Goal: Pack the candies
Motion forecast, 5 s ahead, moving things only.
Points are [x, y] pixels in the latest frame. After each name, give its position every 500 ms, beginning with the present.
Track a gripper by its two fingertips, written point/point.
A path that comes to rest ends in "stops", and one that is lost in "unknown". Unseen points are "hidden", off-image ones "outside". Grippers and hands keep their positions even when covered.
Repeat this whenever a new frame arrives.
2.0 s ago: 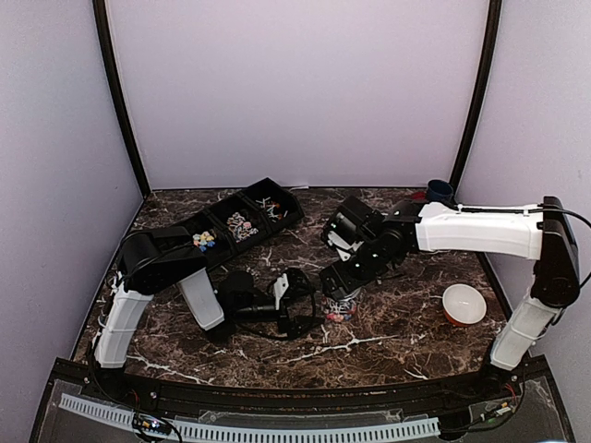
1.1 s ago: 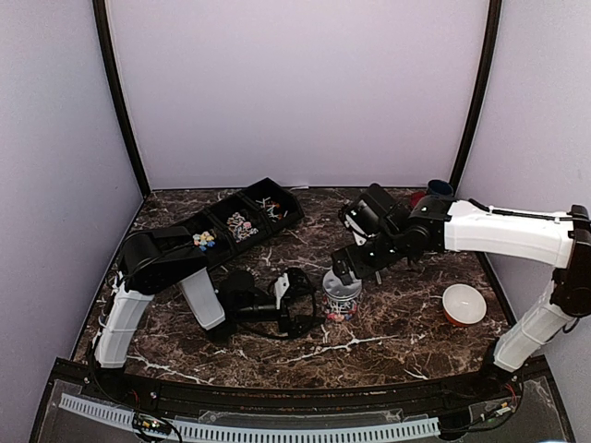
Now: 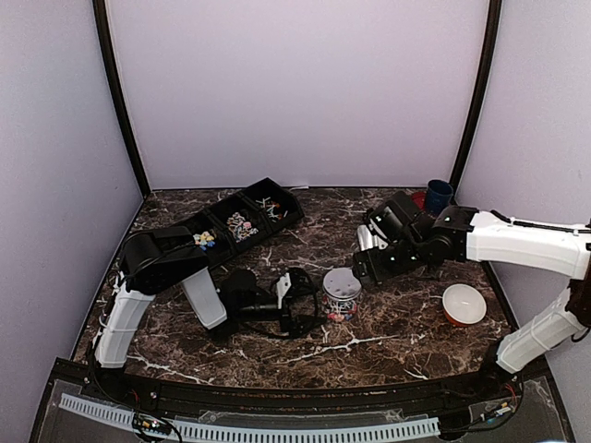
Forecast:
robot's left gripper: [318, 290]/[326, 321] [325, 288]/[332, 318] [336, 289]/[339, 319] [336, 293]/[337, 322] [335, 298]/[334, 328] [335, 300]/[332, 330] [335, 300]/[333, 329] [335, 299]/[333, 329] [335, 299]/[333, 329] [335, 298]/[334, 327] [335, 296]/[335, 324]
robot's right gripper: [355, 272]/[390, 261] [356, 278]/[390, 267] [355, 271]/[390, 258] [342, 282]/[369, 258] [339, 309]/[352, 275] [336, 315]/[345, 280] [337, 308]/[347, 274] [335, 310]/[346, 278] [334, 309]/[345, 281] [334, 305]/[347, 280] [334, 300]/[351, 277]

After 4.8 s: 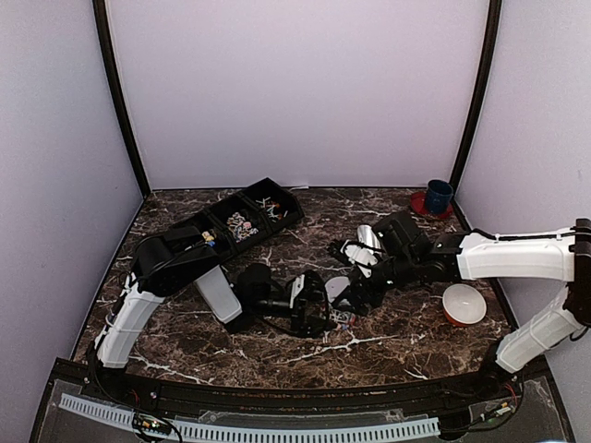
round silver jar lid: [342, 291] [341, 286] [342, 289] [340, 280] [343, 288] [341, 290] [339, 285] [338, 278] [339, 278] stops
robot's left gripper: [335, 297]/[334, 326] [334, 294]/[335, 322] [335, 298]/[333, 326] [334, 299]/[331, 327] [333, 296]/[332, 324] [333, 297]/[332, 325] [332, 292]/[333, 320] [330, 286]/[335, 312] [331, 287]/[335, 314] stops
robot's right gripper: [335, 303]/[350, 279] [332, 296]/[351, 276] [337, 302]/[351, 278] [336, 295]/[347, 267] [338, 303]/[351, 278] [334, 305]/[347, 279] [331, 299]/[347, 276] [326, 290]/[349, 271] [329, 290]/[350, 269] [333, 295]/[350, 271] [332, 294]/[351, 272]

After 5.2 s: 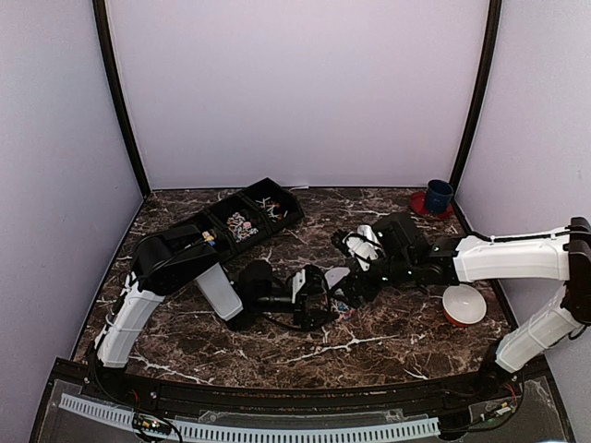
robot's right gripper: [332, 292]/[352, 271] [328, 285]/[354, 268] [326, 277]/[356, 264] [326, 276]/[360, 263] [330, 277]/[363, 261] [337, 262]/[369, 250] [335, 254]/[351, 249] [327, 262]/[336, 259] [330, 262]/[337, 260] [341, 266]/[346, 264] [350, 270]/[354, 269]

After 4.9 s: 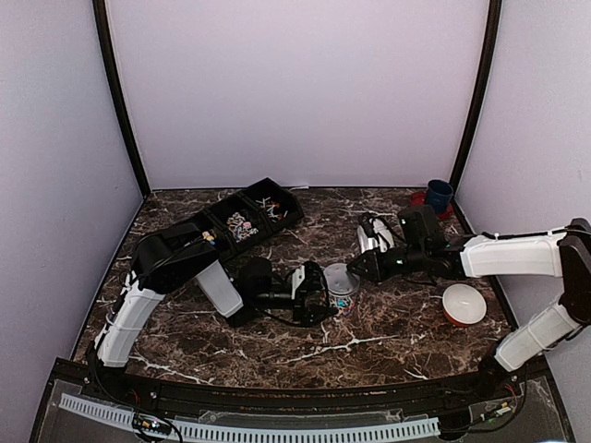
robot's right gripper: [348, 269]/[352, 267] [357, 279]/[360, 278] [351, 268]/[362, 265] [335, 265]/[342, 263] [339, 264]/[343, 262] [349, 271]/[353, 270] [357, 277]/[360, 277] [357, 282]/[361, 281] [354, 290]/[365, 286] [337, 261]/[349, 257] [330, 262]/[338, 259]

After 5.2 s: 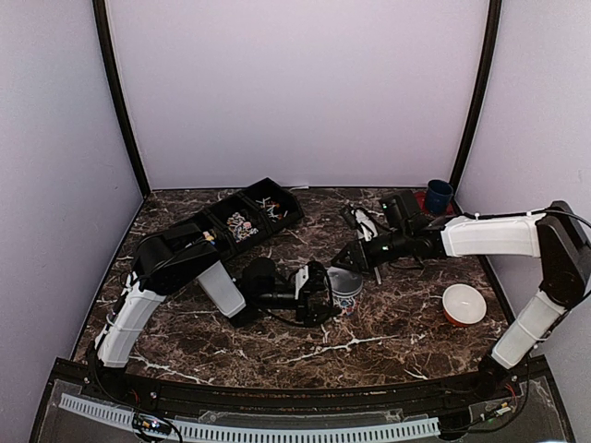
robot's right gripper: [333, 263]/[340, 261] [341, 266]/[348, 263] [353, 271]/[356, 270] [361, 280]/[362, 279] [360, 298]/[368, 295] [352, 276]/[367, 256] [348, 290]/[355, 256] [342, 298]/[343, 262] [338, 298]/[336, 264] [336, 300]/[336, 269] [335, 297]/[338, 269]

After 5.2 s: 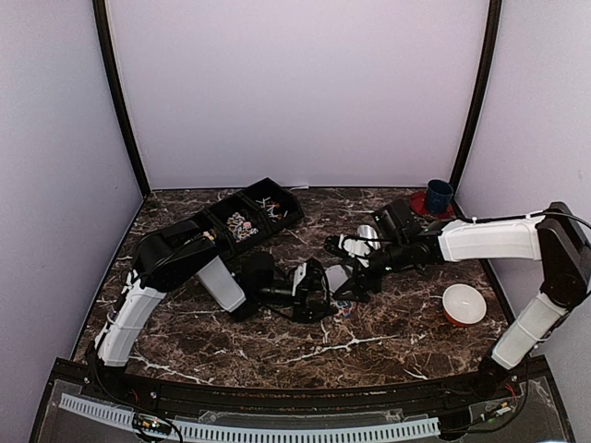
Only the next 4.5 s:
robot's right gripper: [335, 296]/[340, 269] [329, 290]/[344, 266] [325, 287]/[348, 264] [343, 293]/[358, 265] [345, 303]/[346, 268] [341, 298]/[340, 266] [340, 297]/[340, 269] [336, 290]/[347, 264] [326, 276]/[350, 258] [327, 273]/[353, 251]

